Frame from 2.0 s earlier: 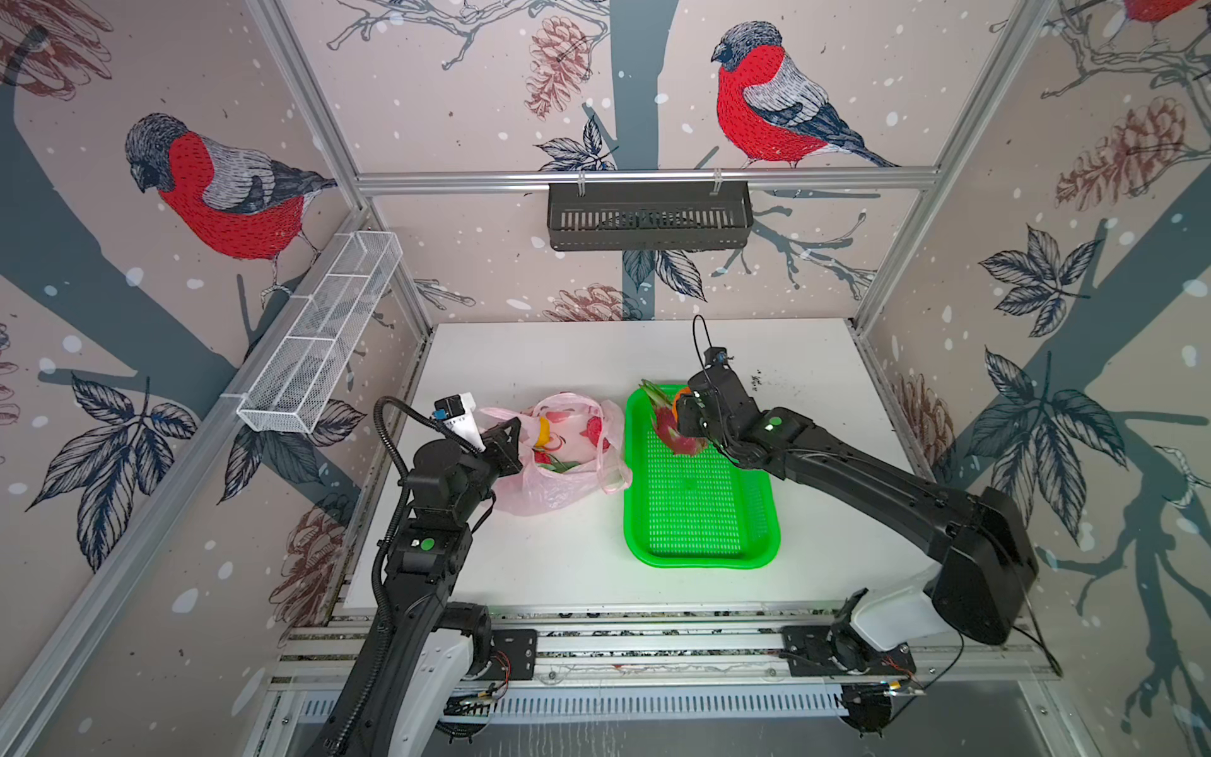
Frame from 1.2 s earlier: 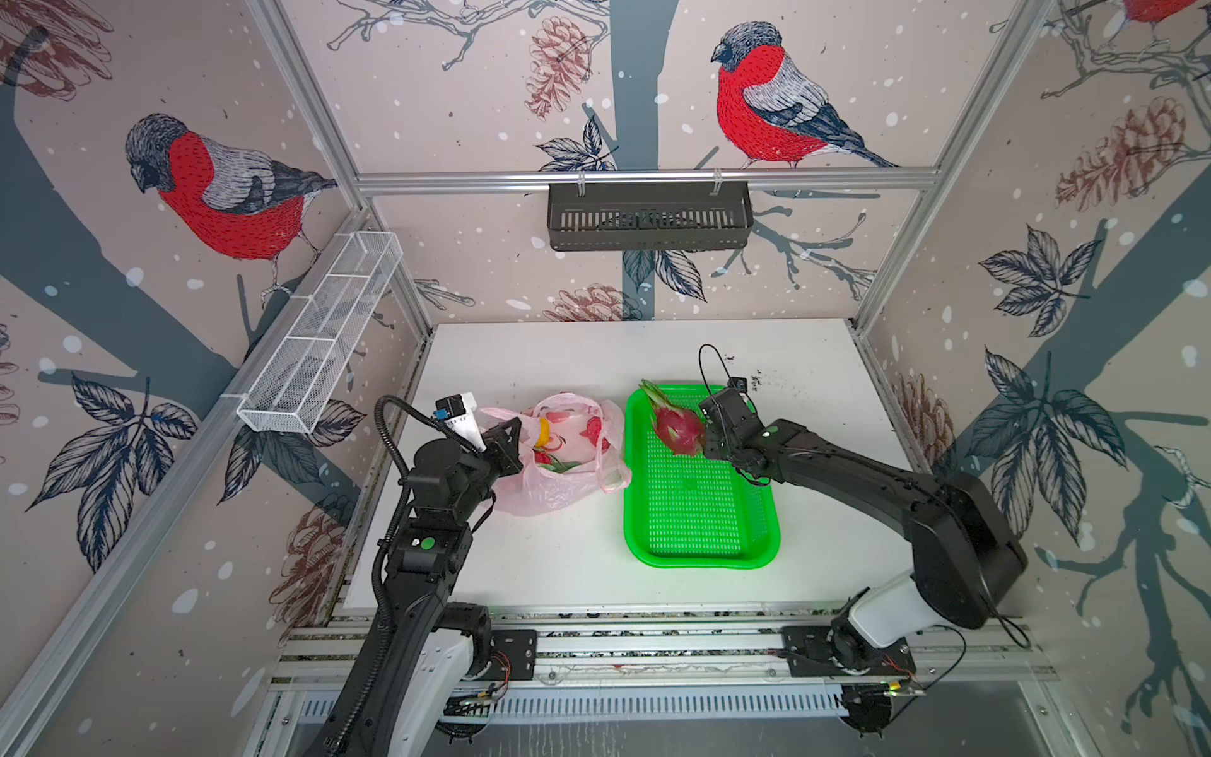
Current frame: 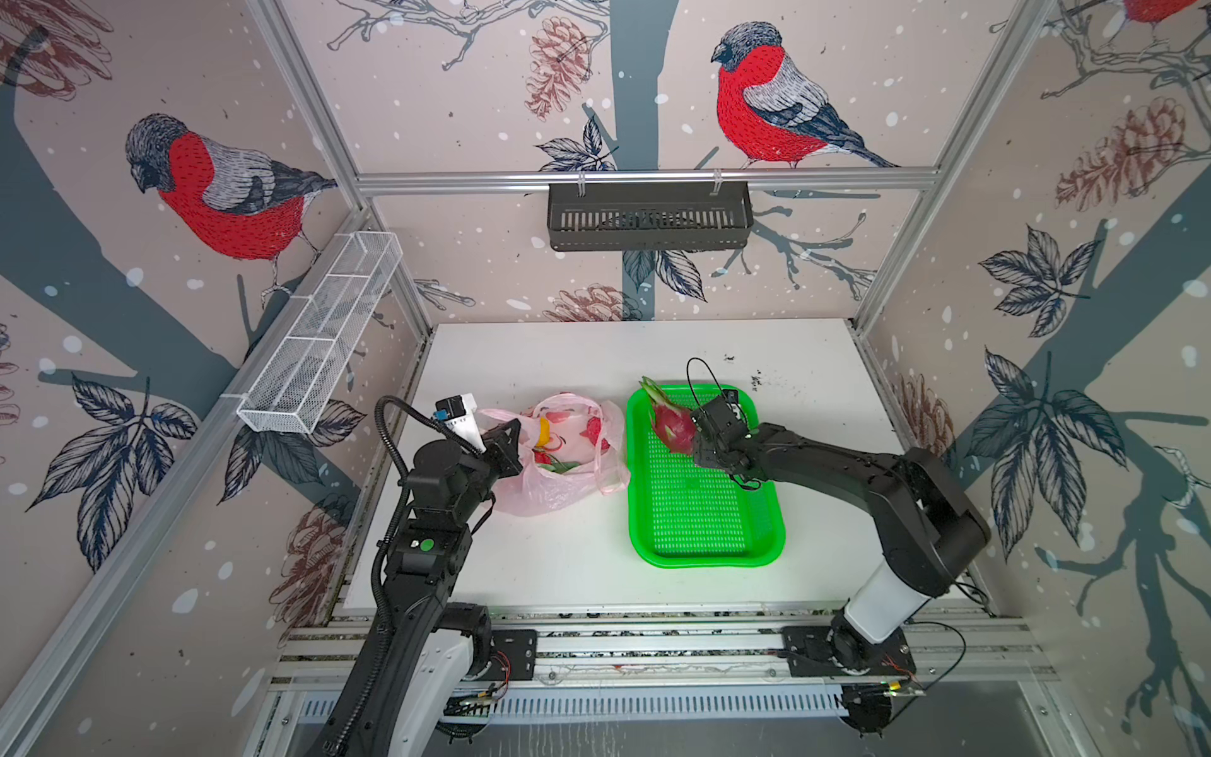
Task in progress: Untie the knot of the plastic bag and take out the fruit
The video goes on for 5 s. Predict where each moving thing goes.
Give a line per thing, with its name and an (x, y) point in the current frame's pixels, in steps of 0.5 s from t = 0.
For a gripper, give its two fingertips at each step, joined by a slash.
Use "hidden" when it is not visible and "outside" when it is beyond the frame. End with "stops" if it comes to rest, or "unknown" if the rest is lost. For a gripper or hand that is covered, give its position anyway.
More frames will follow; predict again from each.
robot's right gripper: (704, 447)/(742, 450) (700, 441)/(741, 444) (698, 423)/(739, 427) (669, 393)/(712, 393) (587, 398)/(624, 388) (553, 426)/(577, 416) (546, 445)/(566, 437) (567, 436)/(588, 429) (571, 431)/(599, 423) (573, 433)/(606, 423) (573, 429)/(609, 420)

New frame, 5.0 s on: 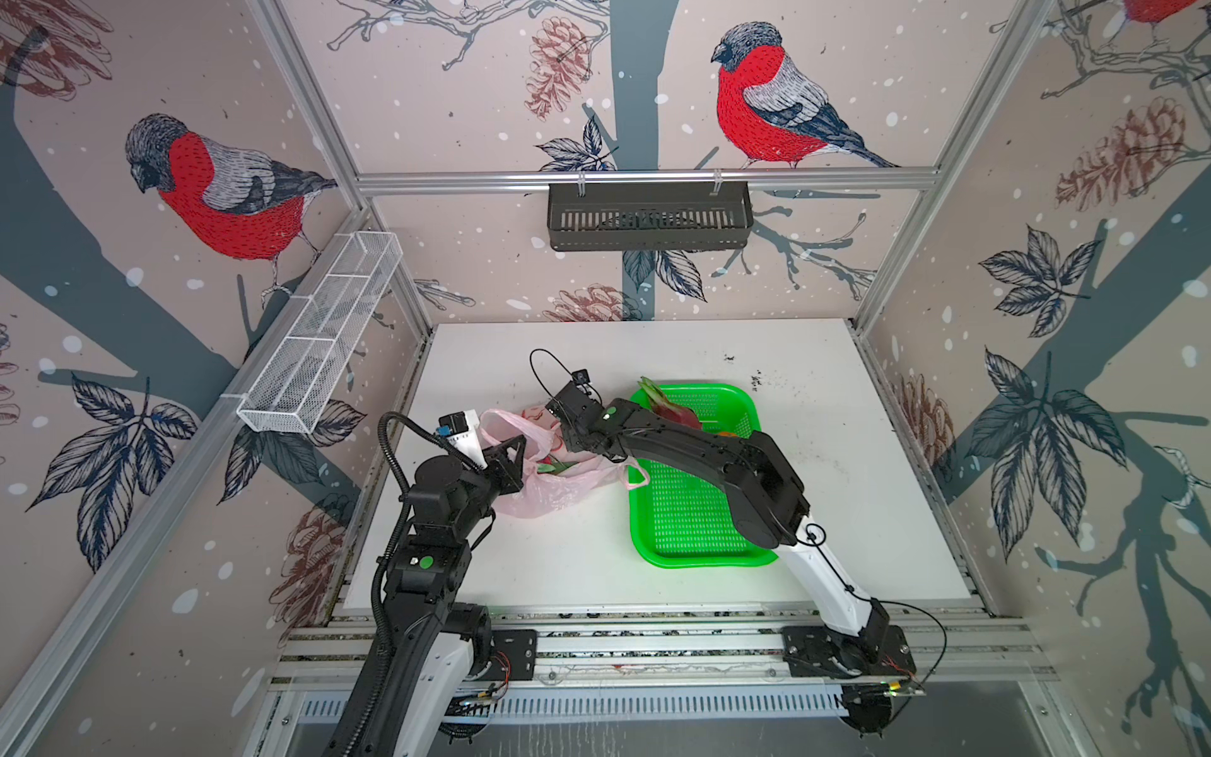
small red fruit: hidden hidden hidden hidden hidden hidden (570, 426) (579, 415) (609, 409) (672, 416) hidden
robot's right gripper: (574, 429)/(609, 420) (574, 430)/(609, 422) (577, 429)/(605, 422) (577, 428)/(599, 423) (570, 432)/(593, 426) (564, 438)/(588, 431) (562, 428)/(586, 421) (567, 414)/(593, 407) (603, 398)/(630, 393) (665, 405)/(691, 404) (671, 432)/(696, 433)

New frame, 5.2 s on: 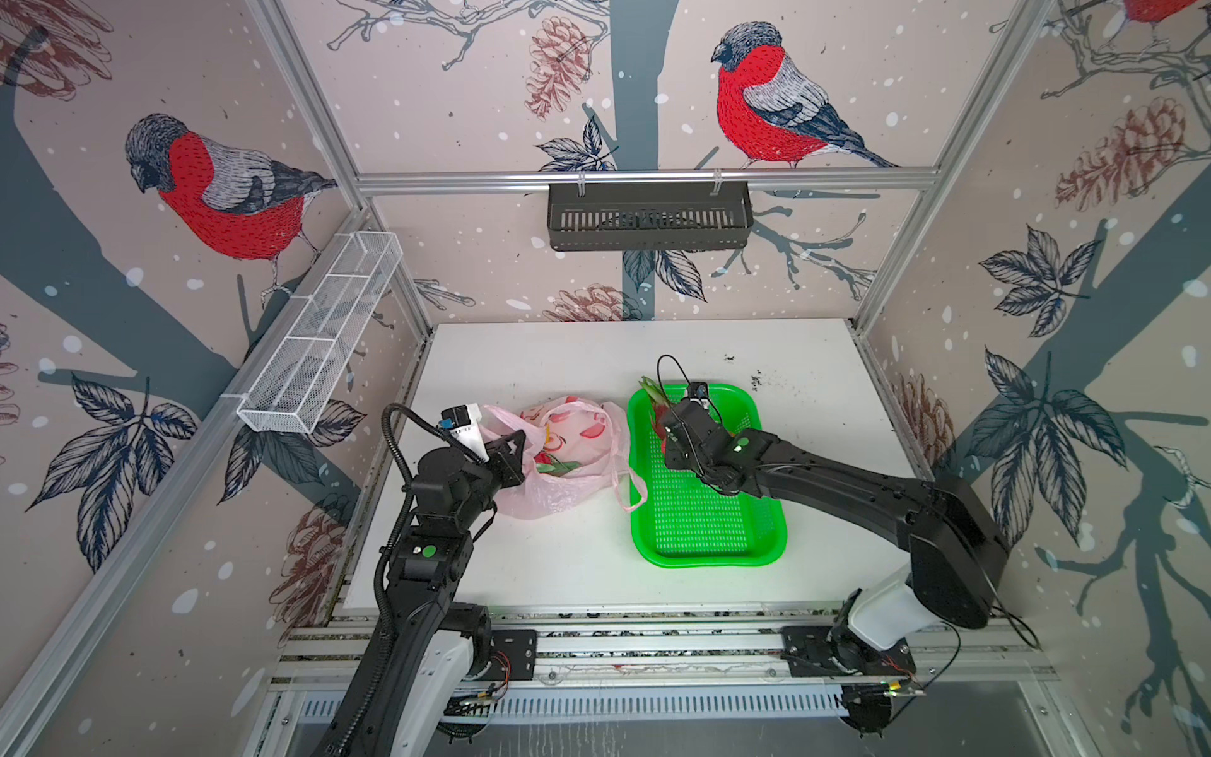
robot's right gripper: (669, 440)/(694, 442) (657, 455)/(681, 456) (649, 460)/(672, 460) (643, 458)/(675, 459) (639, 453)/(676, 454) (633, 424)/(665, 422) (555, 448)/(581, 439) (523, 455)/(552, 449) (521, 443)/(554, 443) (520, 436)/(555, 439) (521, 431)/(555, 435)

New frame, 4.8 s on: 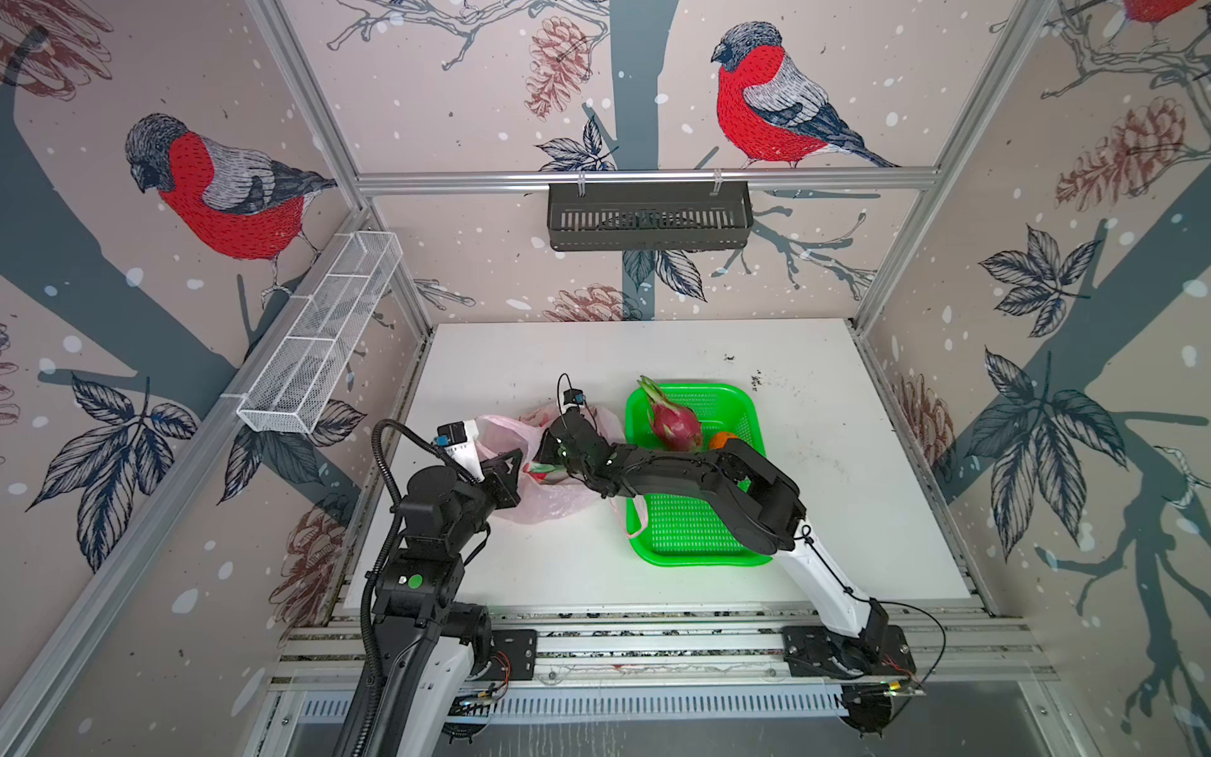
robot's left gripper: (520, 452)/(520, 452) (525, 453)/(526, 453) (526, 453)/(526, 453) (526, 453)/(526, 453) (522, 453)/(522, 453) (518, 448)/(519, 447) (521, 446)/(522, 446) (525, 453)/(526, 453) (496, 458)/(496, 457) (484, 464)/(485, 463) (490, 471)/(490, 471)

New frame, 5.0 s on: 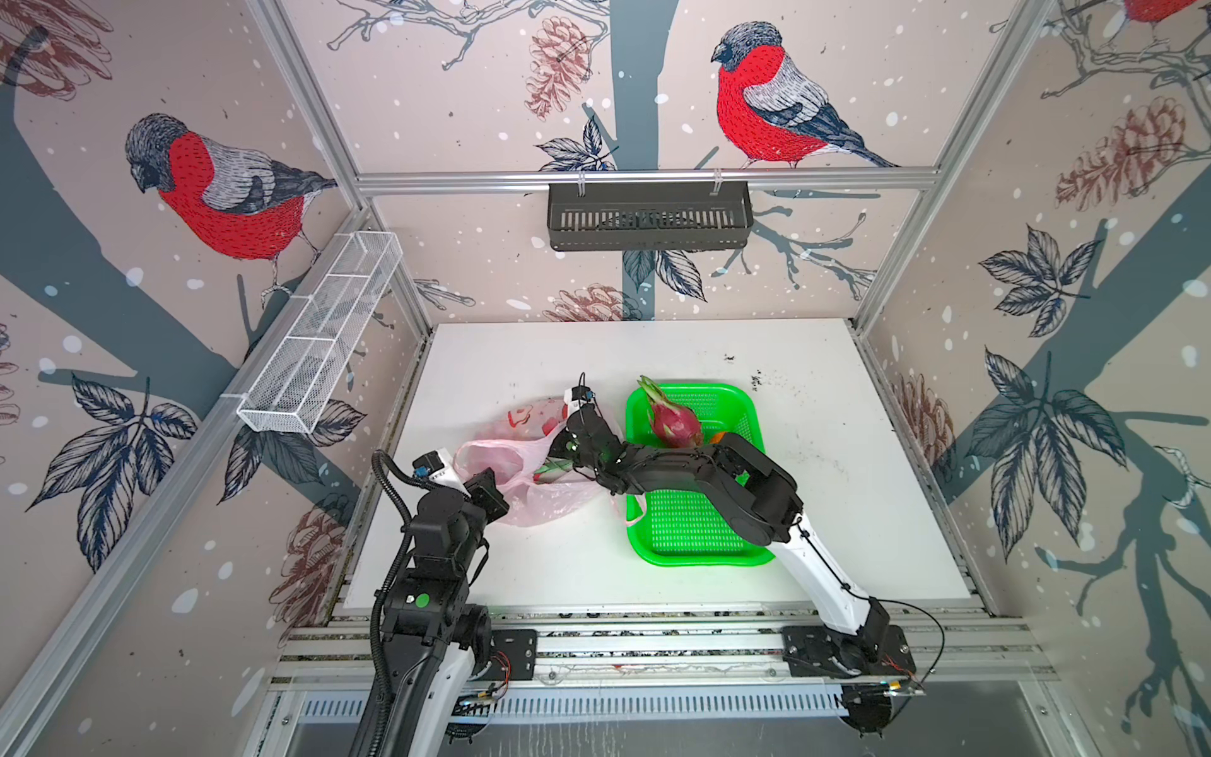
robot's right gripper: (532, 429)/(544, 432) (538, 433)/(551, 435) (551, 432)/(566, 434) (568, 437)/(584, 437) (557, 441)/(584, 440) (548, 448)/(583, 446) (553, 446)/(579, 445) (547, 434)/(585, 434) (548, 424)/(574, 424) (542, 435)/(564, 433) (539, 456)/(564, 449)

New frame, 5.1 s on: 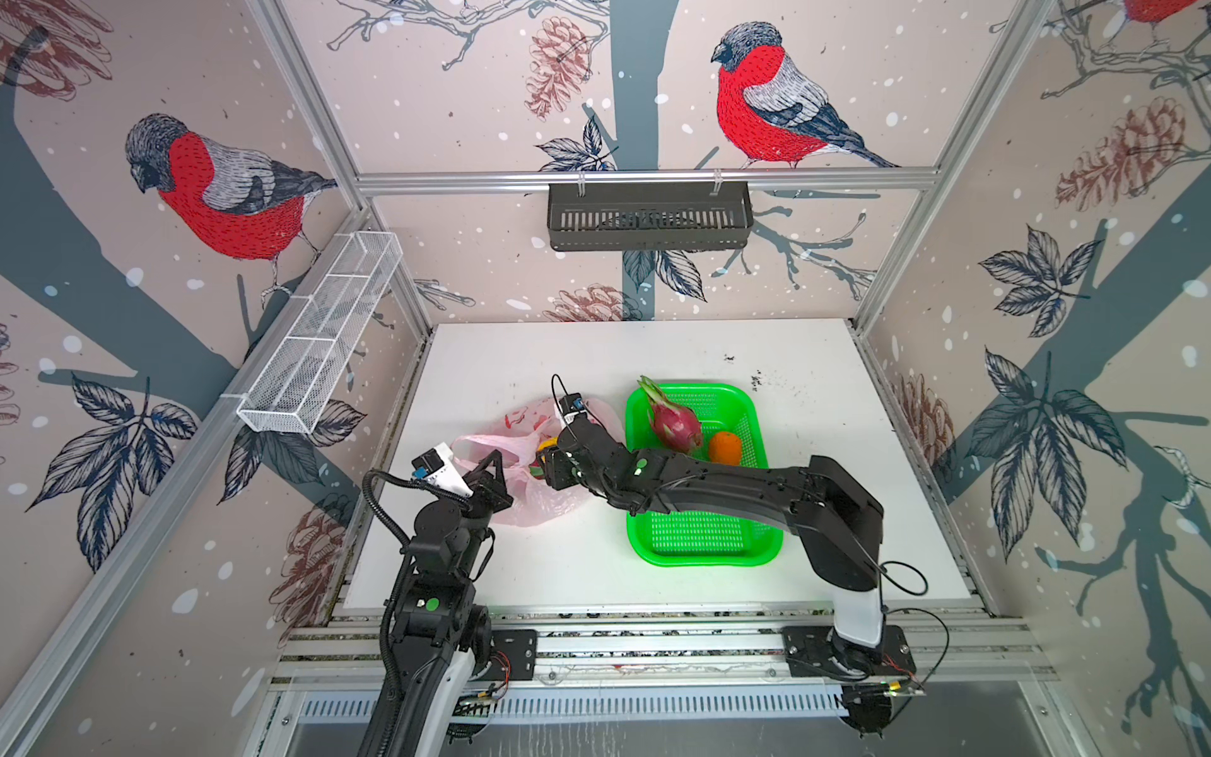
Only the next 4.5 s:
yellow fruit: (552, 449) (581, 435) hidden hidden hidden hidden hidden hidden (696, 486) (696, 486)
robot's right gripper: (538, 456)/(563, 449) (559, 441)/(585, 434) (625, 438)/(653, 434) (675, 463)/(702, 463) (690, 478)/(716, 481) (683, 475)/(708, 477) (678, 476)/(710, 478) (675, 471)/(713, 473) (675, 458)/(712, 459) (594, 448)/(619, 435)

